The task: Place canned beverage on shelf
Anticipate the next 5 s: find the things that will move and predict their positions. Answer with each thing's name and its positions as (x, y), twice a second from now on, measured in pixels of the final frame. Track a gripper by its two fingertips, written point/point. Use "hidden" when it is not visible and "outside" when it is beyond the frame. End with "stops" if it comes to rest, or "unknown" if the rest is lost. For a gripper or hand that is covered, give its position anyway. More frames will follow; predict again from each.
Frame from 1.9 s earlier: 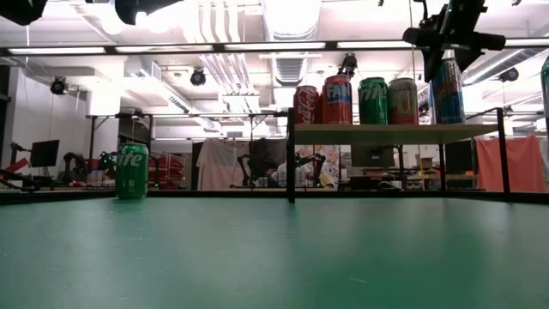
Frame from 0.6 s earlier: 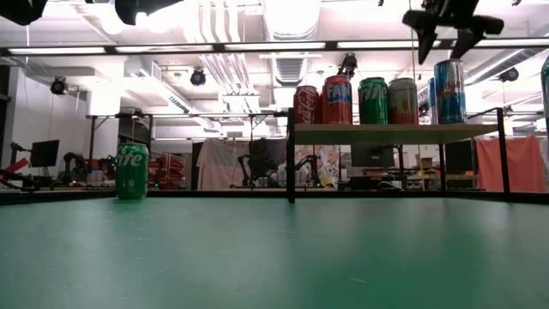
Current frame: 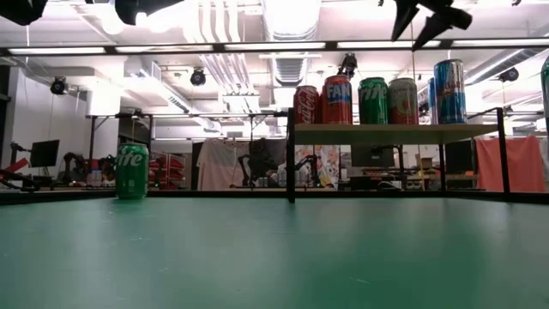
robot's left gripper: outside outside outside outside outside outside outside outside outside outside (218, 0)/outside
robot's right gripper: (393, 43)/(410, 51) (419, 73)/(425, 73) (430, 74)/(431, 73) (434, 73)/(435, 73) (434, 72)/(435, 72) (438, 76)/(439, 76) (441, 79)/(443, 78) (436, 80)/(438, 80) (419, 62)/(420, 62) (421, 81)/(421, 81) (419, 99)/(420, 98)

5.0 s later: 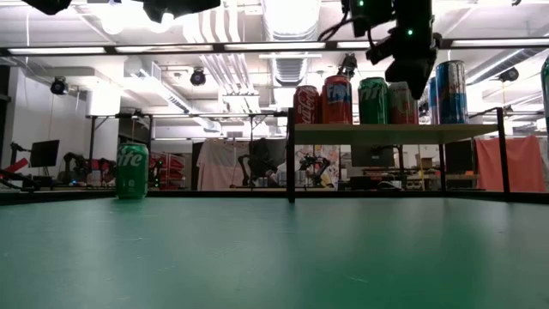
robot's right gripper: (419, 99)/(420, 98) (438, 101)/(438, 101) (444, 102)/(444, 101) (450, 107)/(450, 106) (459, 113)/(459, 112) (461, 114)/(461, 113) (446, 102)/(447, 101) (414, 68)/(415, 68) (417, 57)/(418, 57) (435, 67)/(436, 66) (444, 77)/(445, 77)

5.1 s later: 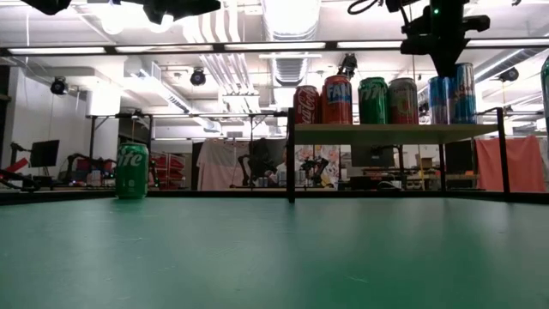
blue and silver Red Bull can: (461, 95) (461, 95) (461, 95) (461, 95) (460, 95) (457, 97) (453, 98) stops
robot's left gripper: (218, 4)/outside (218, 4)/outside (219, 5)/outside (219, 5)/outside (219, 5)/outside (219, 5)/outside (219, 5)/outside (219, 5)/outside (219, 5)/outside (219, 5)/outside outside
robot's right gripper: (444, 77)/(445, 77) (435, 73)/(437, 73) (448, 58)/(449, 58) (477, 66)/(477, 66) (472, 76)/(472, 76) (468, 80)/(468, 80) (463, 84)/(463, 84) (461, 84)/(461, 84) (459, 84)/(460, 84) (429, 55)/(429, 55) (384, 15)/(384, 15)

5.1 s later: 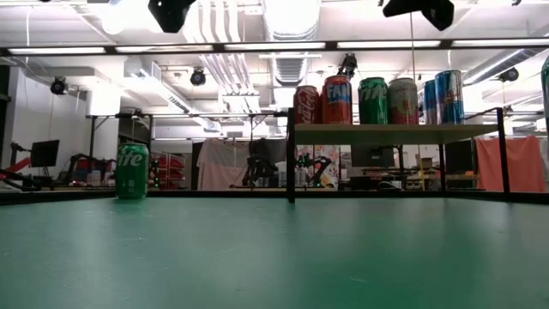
robot's left gripper: outside (141, 97)/(156, 86) (36, 80)/(58, 88) outside outside outside outside outside outside outside outside
robot's right gripper: (382, 13)/(382, 13) (373, 18)/(373, 18) (371, 20)/(371, 20) (358, 22)/(358, 22) (358, 27)/(358, 27) stops

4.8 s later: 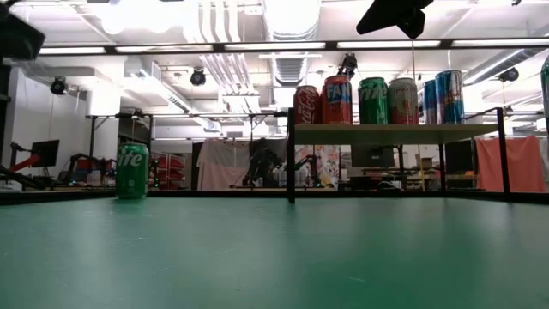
robot's left gripper: outside outside/(11, 95) outside/(6, 71) outside outside (38, 67)/(45, 66) outside outside outside outside outside
robot's right gripper: (357, 29)/(357, 29) (356, 28)/(356, 28) (357, 29)/(357, 29) (358, 33)/(358, 33) (358, 33)/(358, 33) (344, 30)/(344, 30) (266, 32)/(266, 32) (230, 25)/(230, 25) (231, 23)/(231, 23) (231, 23)/(231, 23) (178, 33)/(178, 33)

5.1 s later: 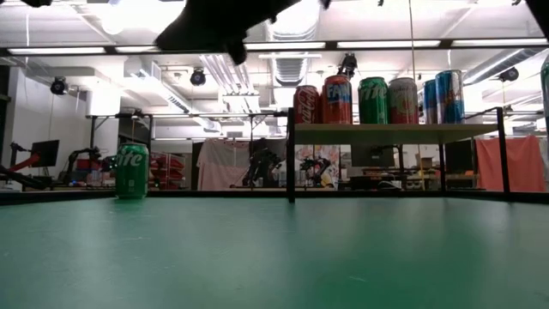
robot's right gripper: (161, 39)/(161, 39) (78, 83)/(78, 83) (74, 89)/(74, 89) (43, 79)/(50, 83) outside/(37, 72) outside/(27, 72) outside/(32, 82) outside/(24, 72) outside/(25, 87) outside/(18, 89) outside/(21, 95)

